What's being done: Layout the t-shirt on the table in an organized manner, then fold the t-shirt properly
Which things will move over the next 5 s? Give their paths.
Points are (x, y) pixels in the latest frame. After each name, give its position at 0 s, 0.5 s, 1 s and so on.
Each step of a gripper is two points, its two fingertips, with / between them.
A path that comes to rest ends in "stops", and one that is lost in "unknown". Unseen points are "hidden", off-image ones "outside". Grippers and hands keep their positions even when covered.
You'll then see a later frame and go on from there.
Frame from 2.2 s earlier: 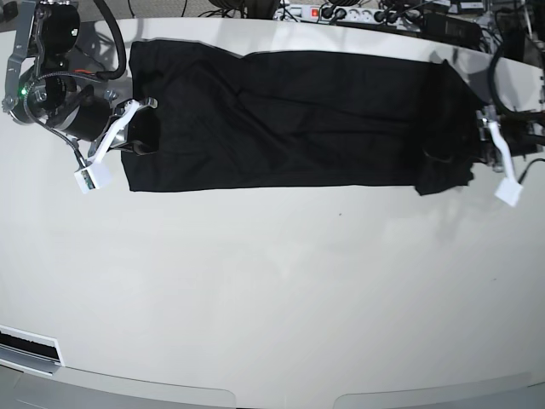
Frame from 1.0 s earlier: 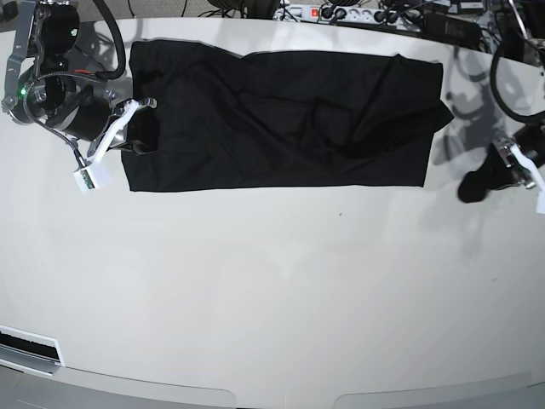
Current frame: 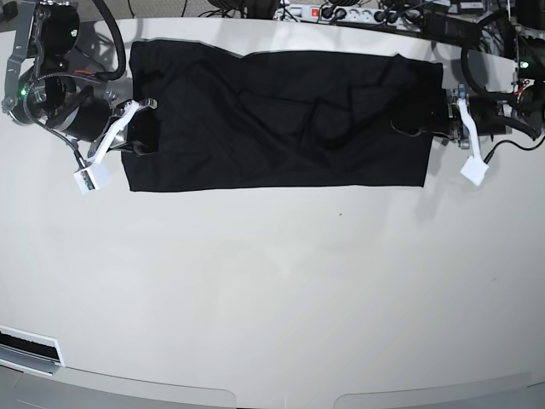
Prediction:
robot's left gripper: (404, 127)/(404, 126) (445, 152)/(439, 149) (463, 160)/(453, 149) (444, 122)/(432, 109) (420, 114)/(413, 106) (384, 123)/(384, 123) (347, 121)/(346, 120) (353, 130)/(343, 112) (391, 138)/(390, 137) stops
robot's right gripper: (161, 149)/(160, 150) (161, 151)/(160, 151) (160, 155)/(159, 155) (160, 155)/(159, 156) (160, 155)/(159, 156) (160, 155)/(159, 156) (160, 155)/(159, 156) (160, 155)/(159, 156) (158, 185)/(157, 185) (125, 135)/(102, 139) (126, 128)/(109, 124)

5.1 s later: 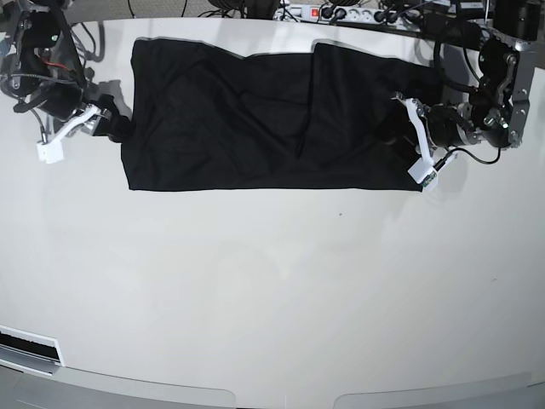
black t-shirt: (280, 119) (281, 119) (266, 123) (215, 137) (213, 145) (267, 138) (277, 130) (277, 130) (284, 130) (302, 123) (311, 118)
robot's left gripper: (394, 136)/(394, 136) (393, 137)/(393, 137) (392, 153)/(391, 153) (425, 187)/(417, 183) (421, 186)/(414, 182) (422, 187)/(415, 183) (429, 200)/(429, 200) (430, 197)/(430, 197) (429, 197)/(429, 196) (428, 199)/(427, 199) (430, 201)/(430, 201)
robot's right gripper: (133, 129)/(117, 125) (197, 103)/(182, 104) (189, 109)/(187, 110) (90, 168)/(86, 170) (224, 138)/(220, 142) (321, 120)/(289, 169) (298, 140)/(276, 171) (302, 142)/(273, 162) (336, 132)/(334, 134) (400, 80)/(394, 92) (347, 146)/(333, 168)

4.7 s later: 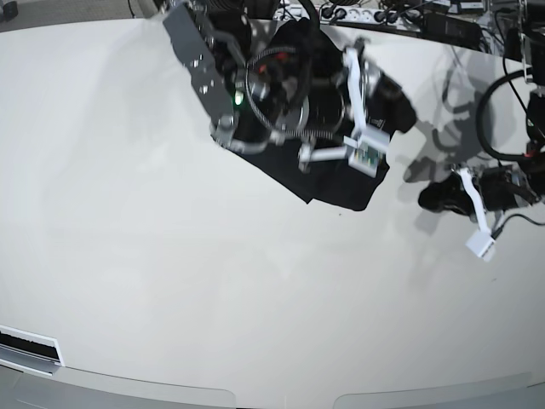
black t-shirt: (311, 118) (311, 118) (312, 117) (306, 118) (284, 147) (283, 158) (288, 162) (301, 162) stops
robot's left gripper: (434, 206)/(434, 206) (410, 185)/(410, 185) (375, 98)/(374, 97) (385, 90)/(385, 89) (359, 152)/(359, 152) (380, 214)/(380, 214) (384, 240)/(384, 240) (387, 240)/(387, 240) (411, 226)/(411, 226) (422, 157)/(422, 156) (426, 57)/(426, 57)
robot's right gripper: (402, 95)/(382, 136) (311, 165)/(310, 167) (260, 160)/(259, 161) (250, 162)/(249, 163) (242, 164)/(241, 165) (195, 169)/(193, 170) (210, 119)/(209, 120) (256, 100)/(255, 100) (211, 185)/(209, 186) (192, 151)/(191, 151) (165, 47)/(163, 48)

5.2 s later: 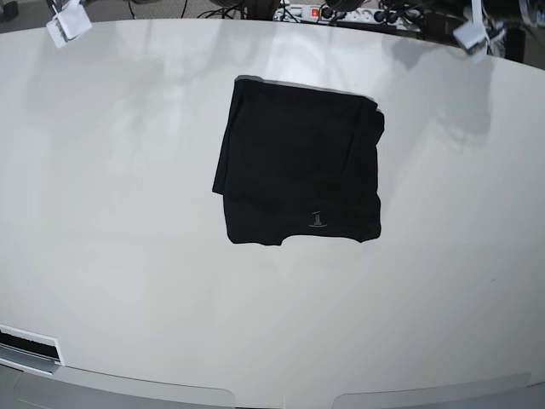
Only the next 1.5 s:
robot's left gripper: outside outside outside (367, 18)/(367, 18)

